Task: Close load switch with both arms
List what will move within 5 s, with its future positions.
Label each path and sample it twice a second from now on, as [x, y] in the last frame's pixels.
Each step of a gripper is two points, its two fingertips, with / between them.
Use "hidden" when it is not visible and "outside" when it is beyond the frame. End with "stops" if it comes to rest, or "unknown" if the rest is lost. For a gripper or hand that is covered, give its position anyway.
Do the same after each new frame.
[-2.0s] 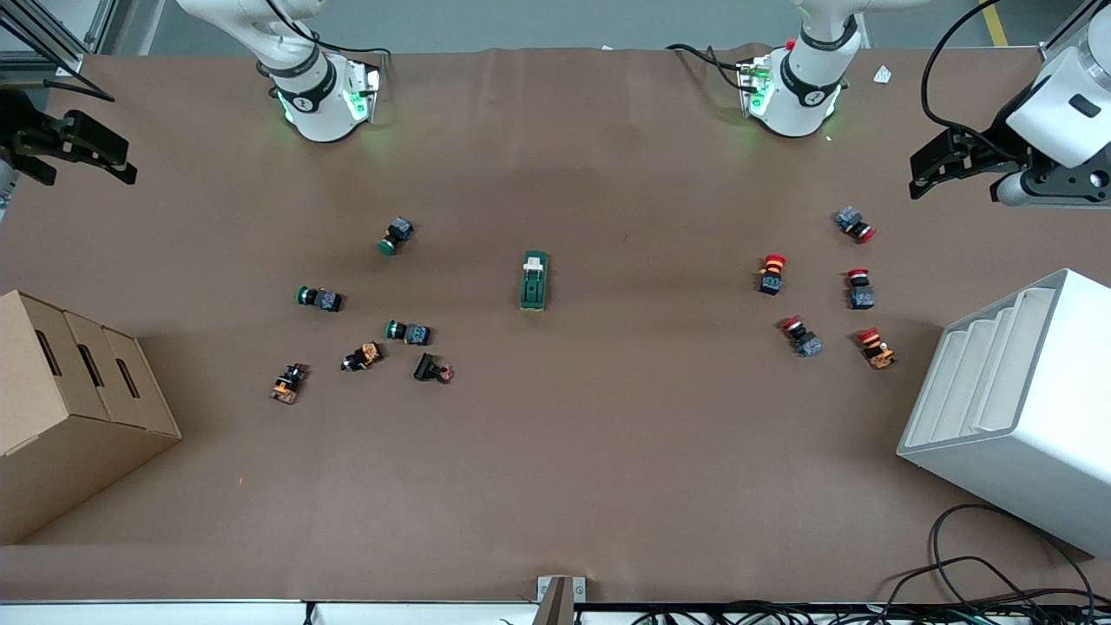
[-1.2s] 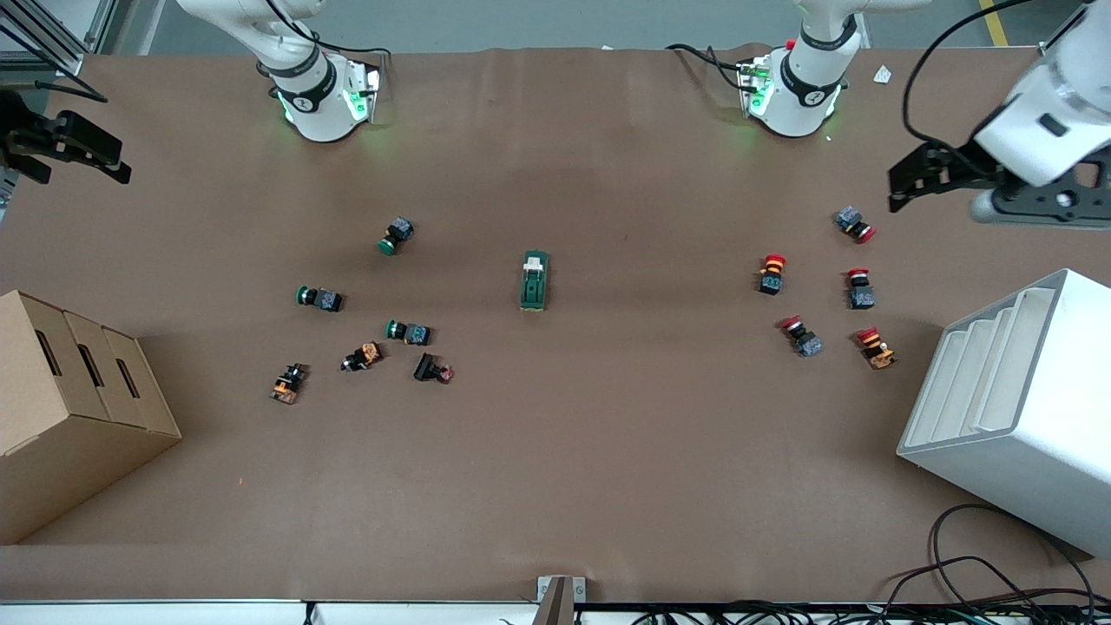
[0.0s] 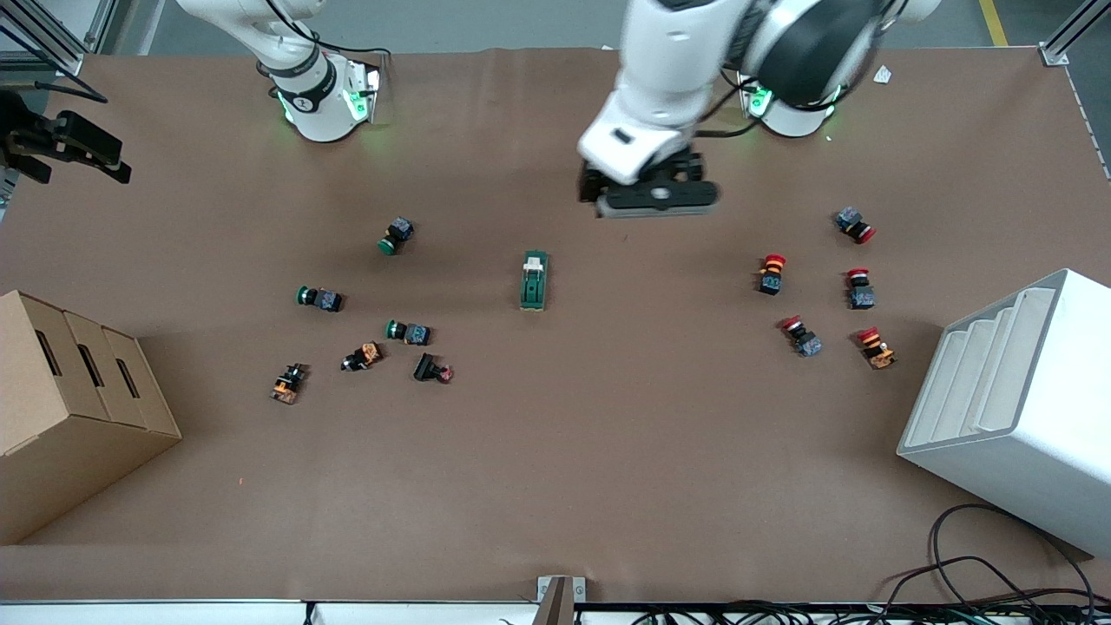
robot's left gripper: [602, 213]/[666, 210] [526, 222]/[579, 214] [511, 231]/[556, 219] [515, 245]/[558, 234] [511, 254]/[554, 249] [512, 260]/[554, 258] [515, 261]/[556, 263] stops
robot's right gripper: [51, 176]/[125, 176] [46, 175]/[121, 175] [44, 176]/[120, 176] [67, 201]/[138, 201] [79, 223]/[149, 223] [146, 258]/[207, 267] [273, 265]/[324, 292] [385, 265]/[428, 292] [444, 261]/[482, 286] [491, 259]/[526, 282] [513, 258]/[545, 281]

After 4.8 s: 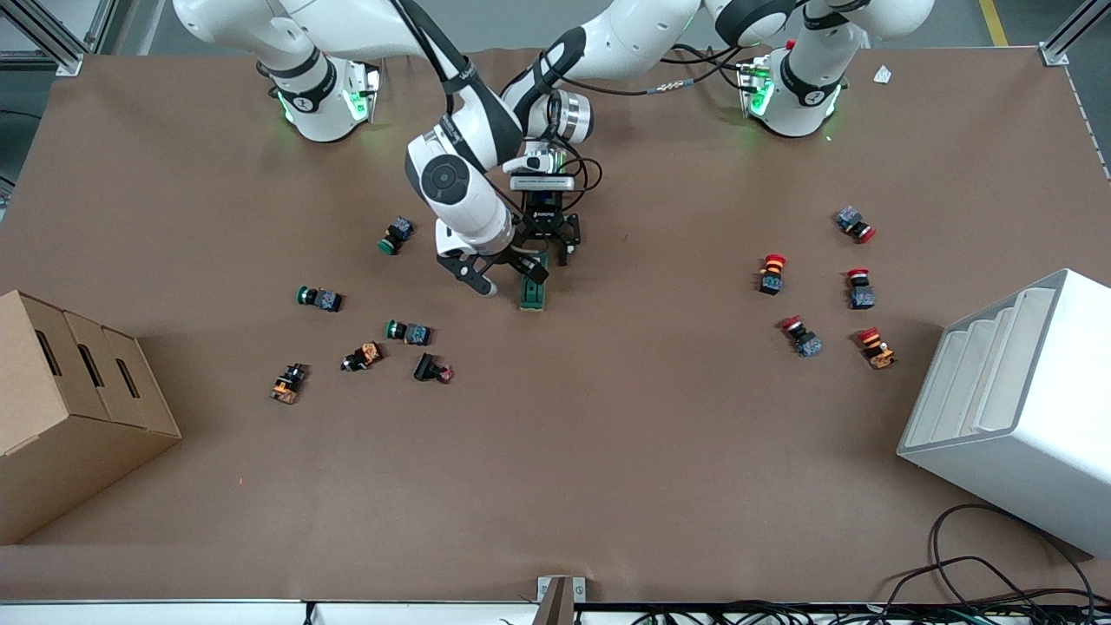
robot's right gripper: [506, 257]/[539, 280] [521, 260]/[553, 282] [523, 263]/[552, 287] [527, 266]/[556, 291] [526, 268]/[556, 295] [529, 275]/[560, 303] [533, 279]/[563, 307] [533, 292]/[563, 320] [525, 304]/[555, 331] [525, 319]/[555, 347] [446, 337]/[484, 361]

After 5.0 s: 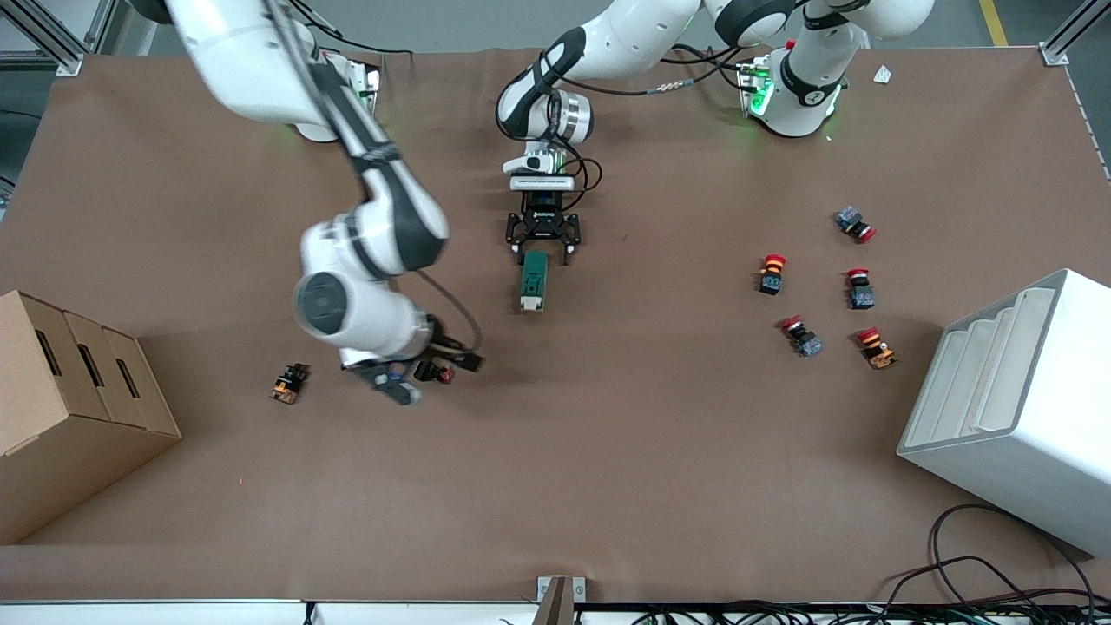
robot's left gripper: [522, 265]/[564, 266] [514, 267]/[556, 268] [506, 263]/[547, 257] [494, 255]/[535, 244] [492, 245]/[535, 233] [511, 240]/[564, 230] [560, 252]/[621, 239] [668, 264]/[737, 253] [785, 263]/[857, 255] [922, 229]/[1001, 235] [932, 199]/[1007, 201]
robot's right gripper: [437, 338]/[476, 361] [257, 329]/[309, 335] [140, 310]/[202, 308] [93, 294]/[160, 293] [96, 288]/[163, 286] [59, 242]/[131, 241] [55, 215]/[127, 213] [52, 197]/[125, 197] [43, 171]/[118, 171] [48, 176]/[122, 176] [42, 181]/[118, 180]

